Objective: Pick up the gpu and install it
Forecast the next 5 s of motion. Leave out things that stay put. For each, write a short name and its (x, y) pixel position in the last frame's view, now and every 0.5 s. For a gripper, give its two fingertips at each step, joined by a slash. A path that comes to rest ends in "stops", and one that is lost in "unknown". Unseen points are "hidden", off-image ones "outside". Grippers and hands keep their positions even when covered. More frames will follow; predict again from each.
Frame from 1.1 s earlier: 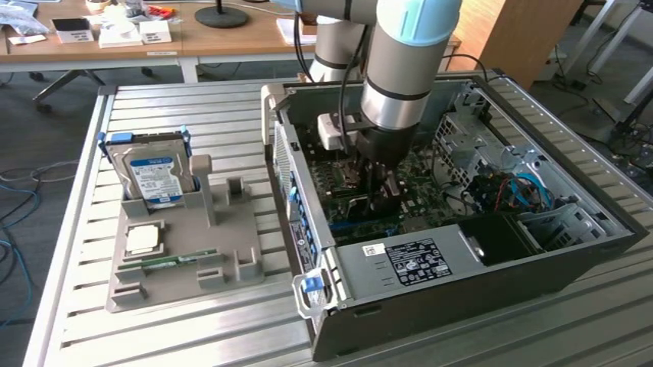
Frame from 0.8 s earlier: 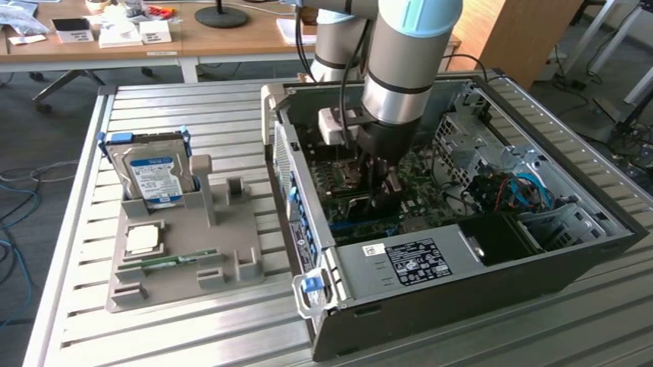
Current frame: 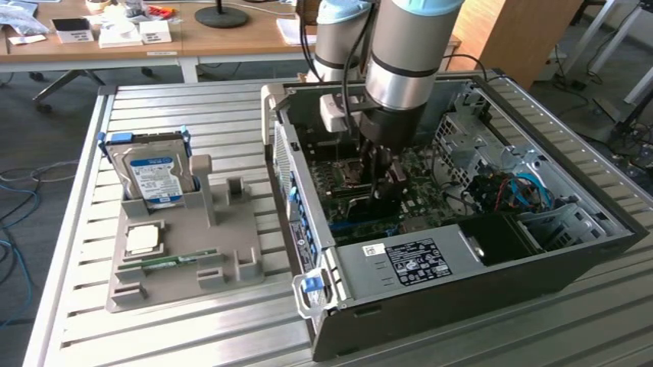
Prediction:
gripper: (366, 182)/(375, 203) (367, 177)/(376, 197) (369, 171)/(378, 192) (369, 169)/(379, 190) (370, 166)/(379, 187) (371, 162)/(381, 183) (372, 161)/(381, 182) (372, 161)/(381, 182) (372, 161)/(381, 182) (374, 166)/(379, 178) (376, 171)/(376, 173)

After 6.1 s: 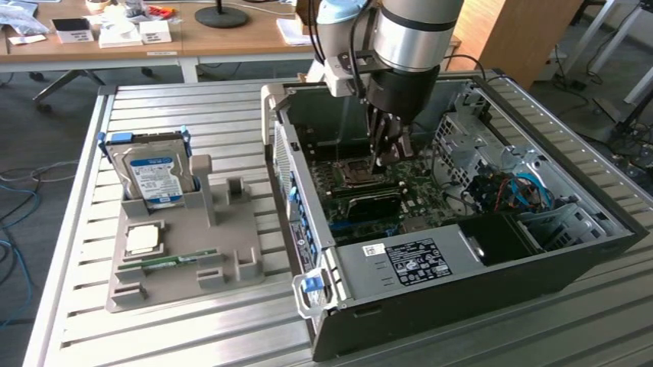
gripper: (376, 172)/(376, 172) (375, 172)/(375, 173) (373, 174)/(373, 174) (371, 176)/(371, 176) (370, 177)/(370, 177) (369, 179)/(369, 179) (369, 179)/(369, 179) (369, 179)/(369, 180) (368, 182)/(368, 183) (367, 184)/(367, 184) (366, 188)/(366, 188)

